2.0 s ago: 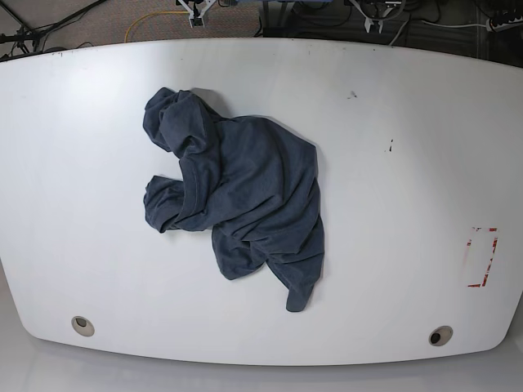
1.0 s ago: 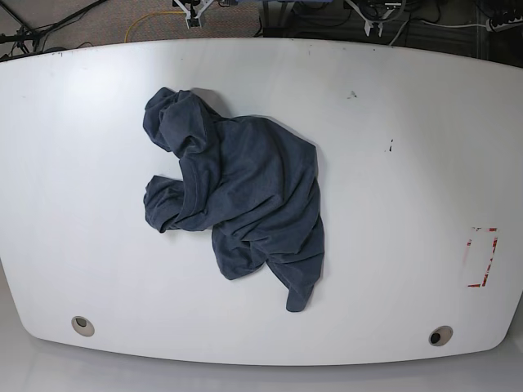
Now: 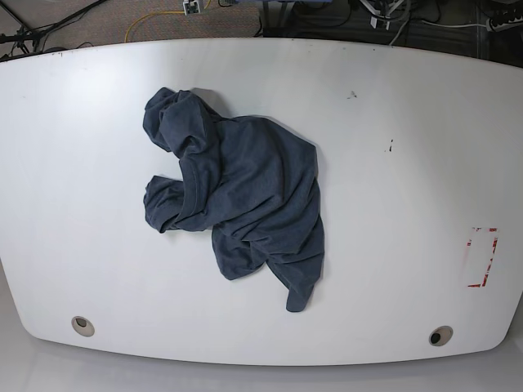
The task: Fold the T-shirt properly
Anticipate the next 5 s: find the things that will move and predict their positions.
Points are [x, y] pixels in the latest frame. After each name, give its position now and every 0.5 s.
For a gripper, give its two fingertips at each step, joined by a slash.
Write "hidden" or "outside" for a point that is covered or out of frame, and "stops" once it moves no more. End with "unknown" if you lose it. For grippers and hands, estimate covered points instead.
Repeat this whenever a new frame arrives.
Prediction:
robot's left gripper: [376, 15]/[356, 12] [376, 7]/[357, 5] [379, 5]/[359, 2] [379, 12]/[358, 8] [384, 9]/[362, 5] [399, 17]/[377, 13] [414, 31]/[391, 28] [416, 47]/[392, 43] [420, 63]/[394, 59] [427, 80]/[402, 77] [428, 103]/[403, 100]
robot's right gripper: outside outside outside outside outside outside [196, 4]/[163, 7] [205, 19]/[170, 23] [206, 22]/[170, 27] [206, 52]/[170, 56] [213, 86]/[177, 91]

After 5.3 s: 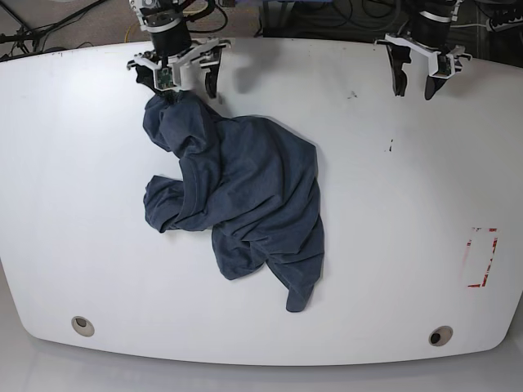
robot's left gripper: [427, 102]/[402, 99] [429, 109]/[403, 106] [436, 127]/[410, 126] [432, 120]/[406, 119] [432, 124]/[407, 122] [429, 127]/[403, 125] [429, 133]/[403, 130] [431, 141]/[404, 139] [430, 158]/[401, 156] [431, 159]/[403, 157] [419, 170]/[391, 168]
robot's right gripper: [210, 99]/[174, 104] [210, 113]/[174, 119] [241, 112]/[206, 123] [217, 121]/[181, 128] [196, 128]/[161, 132] [210, 133]/[175, 141] [230, 130]/[199, 140] [229, 126]/[222, 129] [226, 130]/[225, 131] [226, 141]/[225, 141] [225, 142]/[225, 143]

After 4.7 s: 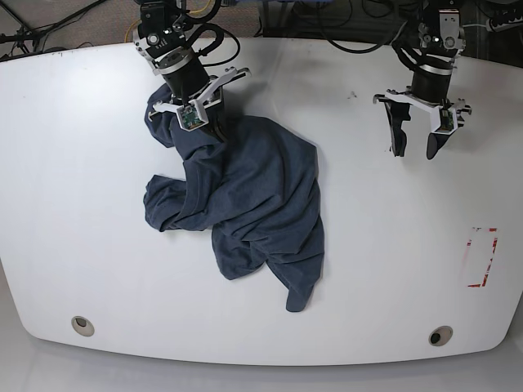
robot's left gripper: [429, 162]/[401, 160] [420, 173]/[392, 170] [411, 196]/[377, 190] [386, 208]/[350, 198] [382, 224]/[344, 210] [381, 216]/[343, 202] stops
robot's right gripper: [224, 143]/[223, 143] [231, 143]/[230, 144] [234, 141]/[233, 142] [248, 142]/[247, 142] [259, 156]/[255, 159] [274, 143]/[248, 159] [267, 144]/[241, 158] [269, 163]/[242, 178] [260, 204]/[234, 217] [207, 208]/[181, 217] [266, 188]/[241, 200]

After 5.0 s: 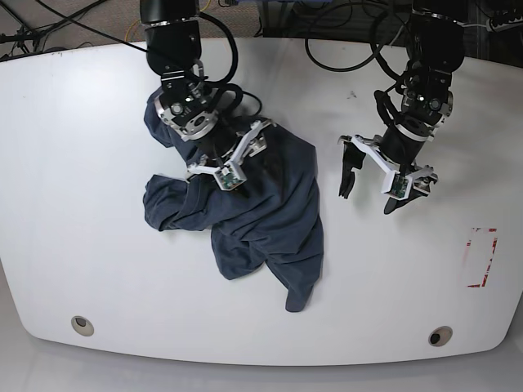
dark blue T-shirt: [244, 191] [244, 191] [244, 191] [244, 191] [243, 191] [243, 190] [243, 190] [243, 190] [243, 190] [238, 191] [231, 192]
robot's left gripper: [385, 217]/[346, 202] [388, 215]/[349, 202] [399, 207]/[360, 195] [401, 206]/[363, 194] [401, 207]/[363, 194] [400, 204]/[362, 191] [400, 197]/[362, 184] stops
robot's right gripper: [266, 188]/[241, 200] [257, 219]/[232, 231] [260, 223]/[236, 234] [261, 238]/[238, 248] [263, 228]/[240, 238] [262, 228]/[239, 238] [249, 235]/[223, 245] [240, 240]/[216, 247] [250, 226]/[239, 230] [231, 232]/[228, 233] [228, 254]/[224, 255]

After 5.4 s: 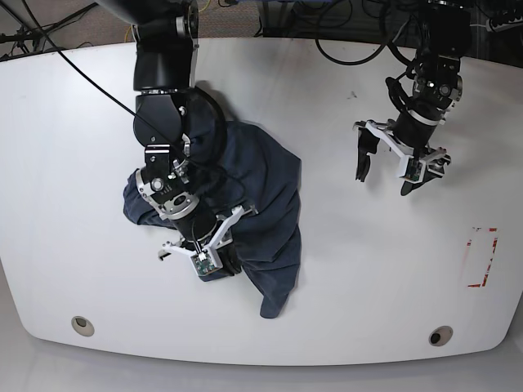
robot's left gripper: [401, 200]/[363, 187] [380, 243]/[340, 229] [397, 211]/[359, 199] [401, 226]/[361, 213] [401, 221]/[361, 208] [391, 220]/[352, 202] [389, 219]/[351, 200] [392, 220]/[354, 201] [400, 216]/[362, 197] [400, 216]/[362, 197] [375, 215]/[338, 197]
robot's right gripper: [233, 276]/[230, 278] [236, 262]/[233, 263] [238, 213]/[235, 214] [236, 213]/[234, 215] [231, 237]/[228, 239] [212, 245]/[200, 249] [217, 192]/[169, 206] [199, 165]/[152, 168] [202, 160]/[174, 161] [204, 167]/[182, 168] [190, 173]/[188, 173]

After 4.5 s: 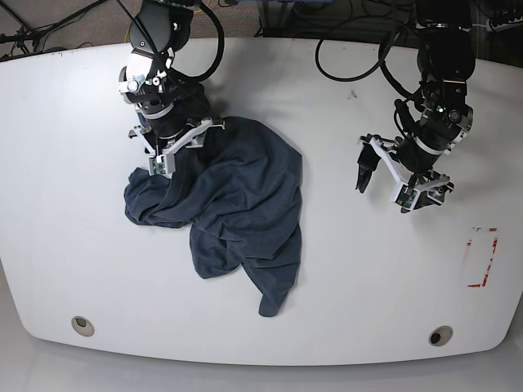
dark blue T-shirt: [226, 190] [226, 190] [226, 190] [226, 190] [226, 190] [242, 190] [269, 190] [296, 189] [297, 231] [298, 273] [299, 314]
robot's left gripper: [400, 216]/[362, 197] [375, 215]/[338, 197] [338, 238]/[296, 222] [321, 248]/[281, 235] [297, 245]/[264, 236] [280, 234]/[278, 233] [323, 218]/[322, 217] [382, 226]/[379, 225] [424, 238]/[421, 237] [448, 305]/[445, 305] [457, 335]/[454, 334]
robot's right gripper: [204, 167]/[182, 168] [190, 173]/[188, 173] [179, 177]/[178, 178] [179, 169]/[177, 169] [180, 170]/[178, 170] [180, 171]/[178, 171] [178, 186]/[176, 186] [175, 230]/[172, 230] [167, 277]/[165, 277] [154, 339]/[152, 339] [134, 372]/[132, 372]

